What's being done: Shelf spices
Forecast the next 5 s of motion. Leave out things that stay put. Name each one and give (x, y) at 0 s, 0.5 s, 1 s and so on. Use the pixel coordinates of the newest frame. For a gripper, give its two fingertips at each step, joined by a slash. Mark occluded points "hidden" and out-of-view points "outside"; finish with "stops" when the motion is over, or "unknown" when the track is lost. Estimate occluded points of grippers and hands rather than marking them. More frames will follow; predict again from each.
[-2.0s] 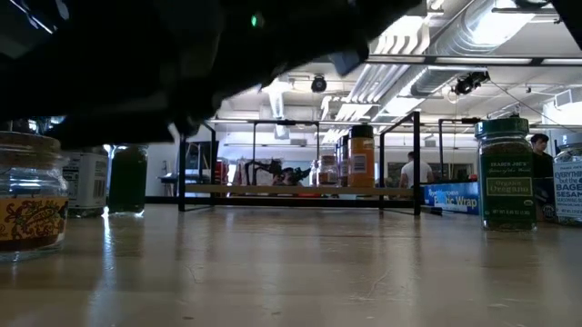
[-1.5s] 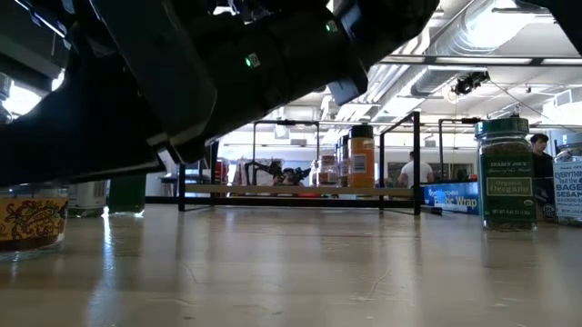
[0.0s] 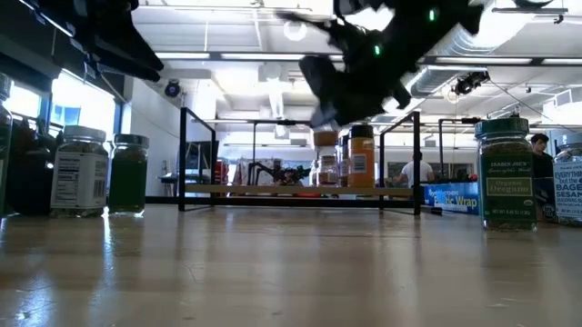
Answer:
small glass jar with orange label: (326, 138) (334, 166) stops
robot's left gripper: (162, 77)/(165, 67) (170, 65)/(173, 53) (172, 62)/(174, 49) (172, 61)/(173, 49) (172, 61)/(173, 49) (172, 61)/(174, 49) (172, 62)/(174, 49) (172, 62)/(174, 49) (172, 62)/(174, 51) (172, 64)/(174, 53) (179, 56)/(181, 45)
robot's right gripper: (314, 128)/(329, 128) (323, 161)/(338, 160) (318, 166)/(335, 167) (316, 168)/(337, 170) (310, 153)/(331, 154) (305, 152)/(311, 153) (315, 164)/(316, 164) (316, 152)/(317, 152) (314, 115)/(314, 115) (330, 71)/(330, 71) (353, 33)/(354, 34)

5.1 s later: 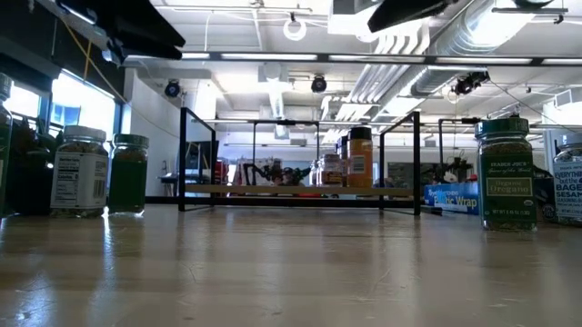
green oregano jar: (506, 174) (506, 174) (506, 174) (506, 174) (506, 174) (441, 149) (276, 86) (302, 161) (288, 162) stops
robot's left gripper: (185, 54)/(187, 43) (222, 58)/(224, 47) (227, 67)/(228, 59) (226, 67)/(226, 56) (225, 67)/(224, 56) (218, 69)/(217, 58) (203, 61)/(202, 50) (201, 65)/(200, 54) (201, 66)/(201, 55) (206, 68)/(210, 57) (263, 95)/(265, 92)
robot's right gripper: (367, 30)/(367, 31) (555, 84)/(525, 107) (562, 101)/(533, 118) (572, 146)/(535, 145) (515, 163)/(499, 162) (448, 103)/(447, 115) (277, 78)/(282, 84) (301, 154)/(304, 156) (294, 156)/(297, 157) (306, 137)/(309, 138) (331, 75)/(325, 90)

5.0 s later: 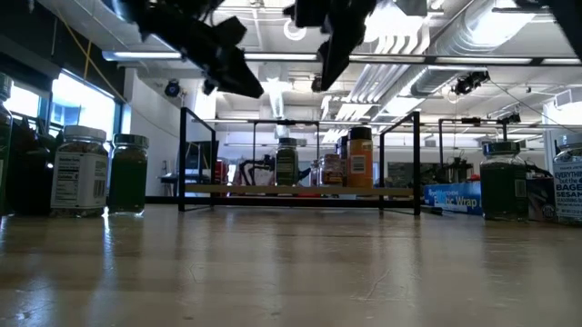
robot's left gripper: (263, 95)/(265, 92) (271, 139)/(271, 139) (276, 164)/(276, 164) (277, 168)/(277, 168) (286, 164)/(286, 164) (295, 156)/(295, 156) (291, 156)/(291, 156) (298, 152)/(299, 152) (275, 155)/(276, 155) (281, 159)/(281, 159) (247, 100)/(247, 100)
robot's right gripper: (331, 75)/(325, 90) (362, 68)/(365, 84) (368, 62)/(372, 76) (367, 62)/(372, 77) (369, 62)/(373, 76) (368, 62)/(373, 76) (368, 62)/(373, 76) (368, 61)/(373, 76) (368, 61)/(373, 76) (368, 60)/(374, 76) (317, 53)/(321, 70)

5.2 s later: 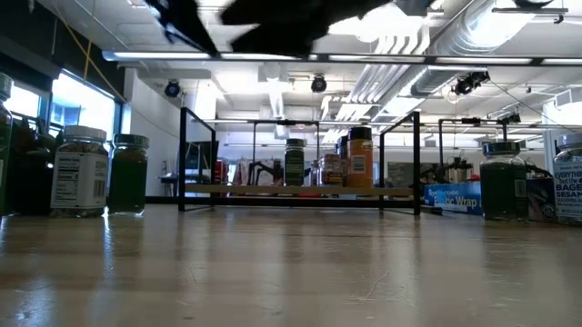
herb jar with printed green label: (0, 147) (0, 147) (0, 147) (0, 147) (0, 147) (71, 146) (190, 144) (287, 145) (295, 155) (295, 158) (297, 159)
robot's left gripper: (217, 55)/(217, 54) (158, 59)/(158, 58) (155, 64)/(155, 64) (155, 64)/(155, 64) (156, 66)/(156, 66) (157, 68)/(157, 68) (148, 78)/(148, 78) (152, 72)/(152, 71) stops
robot's right gripper: (221, 24)/(230, 49) outside/(3, 25) outside outside outside outside (192, 91)/(198, 93) (273, 128)/(281, 128) (281, 131)/(289, 133) (282, 133)/(293, 133) (290, 118)/(298, 119)

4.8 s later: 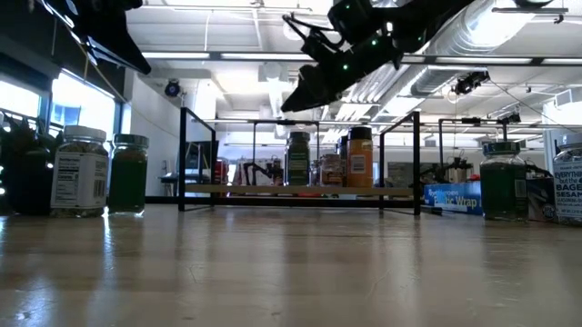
robot's right gripper: (282, 111)/(292, 111) (300, 126)/(300, 126) (299, 135)/(299, 135) (294, 112)/(294, 112) (295, 153)/(295, 153) (301, 159)/(301, 159) (299, 146)/(299, 146) (305, 147)/(305, 147) (309, 148)/(309, 148) (305, 149)/(305, 149) (300, 134)/(300, 134)

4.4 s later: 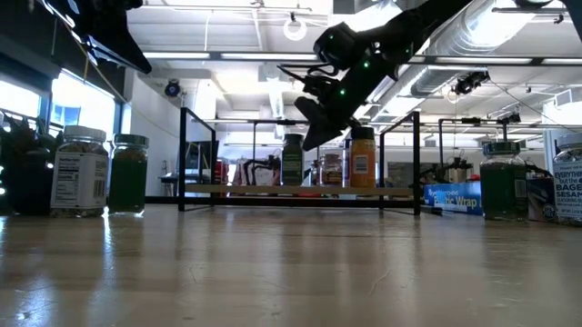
robot's left gripper: (153, 71)/(153, 70) (153, 71)/(153, 70) (153, 70)/(153, 70) (153, 71)/(153, 70) (152, 71)/(153, 70) (152, 71)/(152, 71) (152, 71)/(152, 70) (155, 69)/(155, 69) (161, 68)/(161, 65) (141, 123)/(138, 118) (138, 155)/(131, 153)
robot's right gripper: (304, 150)/(304, 150) (303, 135)/(303, 135) (293, 142)/(293, 142) (300, 149)/(300, 149) (296, 147)/(296, 147) (294, 144)/(294, 144) (307, 65)/(307, 65) outside (316, 38)/(316, 38) (314, 43)/(314, 43) (315, 43)/(315, 43)

